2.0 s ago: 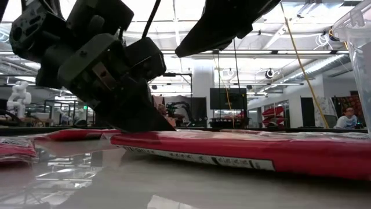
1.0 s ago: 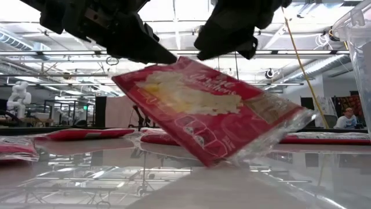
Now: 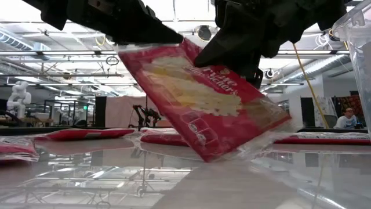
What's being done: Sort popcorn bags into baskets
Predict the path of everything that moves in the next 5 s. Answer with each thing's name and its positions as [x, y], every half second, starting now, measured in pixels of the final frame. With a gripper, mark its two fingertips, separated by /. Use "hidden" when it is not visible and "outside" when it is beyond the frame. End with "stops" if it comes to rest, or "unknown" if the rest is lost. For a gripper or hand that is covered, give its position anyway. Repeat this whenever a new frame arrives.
red popcorn bag: [206, 100] [188, 87] [181, 58] [174, 29] [172, 24] [171, 23] [169, 24] [170, 25] [190, 19] [211, 12] [228, 7]
robot's left gripper: [181, 39]/[181, 39] [168, 18]/[172, 18] [154, 4]/[153, 3] [155, 12]/[155, 23] [166, 18]/[168, 50] [170, 26]/[171, 42] [167, 22]/[167, 24] [163, 22]/[163, 23] [165, 5]/[165, 5] outside outside
robot's right gripper: [196, 66]/[197, 73] [188, 54]/[188, 56] [177, 20]/[178, 23] [183, 12]/[183, 12] [183, 5]/[183, 5] [183, 10]/[183, 11] [185, 19]/[186, 20] [189, 16]/[194, 29] outside outside outside

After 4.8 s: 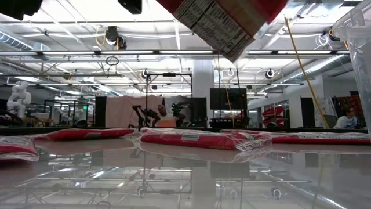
red popcorn bag: [223, 9] [230, 4] [248, 0] hidden hidden hidden hidden hidden hidden hidden hidden
robot's left gripper: outside outside outside outside outside outside outside outside outside outside [183, 35]/[181, 24]

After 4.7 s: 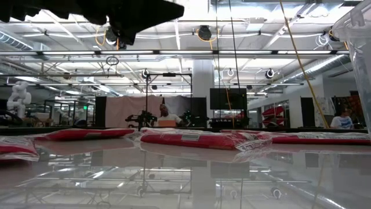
red popcorn bag: [88, 134] [88, 134] [88, 134] [88, 134] [89, 134] [92, 130] [95, 120] [100, 106] [113, 80] [121, 80] [133, 80]
robot's left gripper: [182, 11]/outside [180, 51]/[178, 44] [143, 69]/[142, 67] [100, 105]/[101, 107] [81, 112]/[81, 118] [79, 129]/[80, 139] [78, 131]/[78, 132] [90, 83]/[90, 83] [98, 47]/[98, 47] [103, 48]/[103, 48] [116, 51]/[116, 50]
robot's right gripper: outside outside outside [168, 35]/[170, 36] [157, 30]/[158, 32] [157, 30]/[159, 31] [157, 31]/[159, 33] [158, 37]/[159, 39] [144, 46]/[145, 46] [145, 47]/[149, 46] [153, 86]/[154, 80]

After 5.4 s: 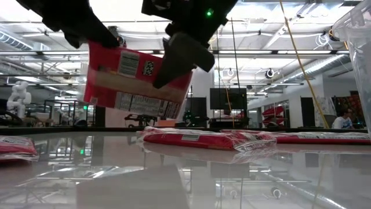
red popcorn bag: [139, 81] [187, 30] [256, 5] hidden hidden hidden hidden hidden hidden hidden hidden
robot's left gripper: [119, 46]/[118, 45] [118, 47]/[116, 34] stops
robot's right gripper: [157, 85]/[157, 84] [206, 19]/[205, 20] outside outside outside outside outside outside outside outside outside

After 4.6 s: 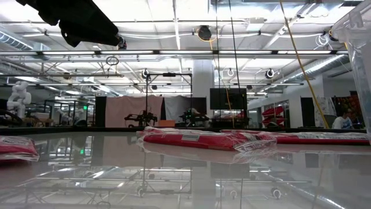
robot's left gripper: [119, 42]/[118, 33] [120, 43]/[118, 34] [120, 51]/[118, 46] [125, 65]/[125, 64] [133, 72]/[134, 73] [137, 79]/[139, 82] [152, 95]/[153, 99] [159, 94]/[160, 97] [148, 107]/[144, 111] [143, 107]/[134, 122] [143, 117]/[136, 126]
robot's right gripper: outside outside [187, 28]/[190, 33] [179, 78]/[183, 78] [174, 105]/[176, 104] [195, 126]/[194, 121] [200, 136]/[198, 129] [201, 138]/[200, 136] [195, 131]/[195, 131] [189, 125]/[189, 125] [186, 122]/[186, 122]

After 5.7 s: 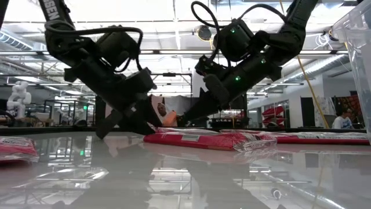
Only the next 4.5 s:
red popcorn bag: [181, 131] [180, 120] [180, 111] [182, 105] [184, 100] [185, 96] [187, 91] [199, 75] [202, 57] [198, 64]
robot's left gripper: [154, 138]/[148, 147] [155, 121]/[155, 121] [158, 91]/[158, 91] [166, 77]/[166, 77] [165, 77]/[165, 77] [166, 71]/[166, 70] [167, 65]/[167, 63] [147, 25]/[144, 22] [144, 18]/[135, 35] [154, 37]/[145, 65]
robot's right gripper: [184, 119]/[184, 119] [178, 98]/[178, 98] [193, 75]/[194, 75] [199, 85]/[201, 83] [184, 86]/[188, 86] [184, 87]/[187, 87] [186, 88]/[187, 89] [200, 52]/[200, 53] [204, 49]/[204, 50] [194, 53]/[194, 55]

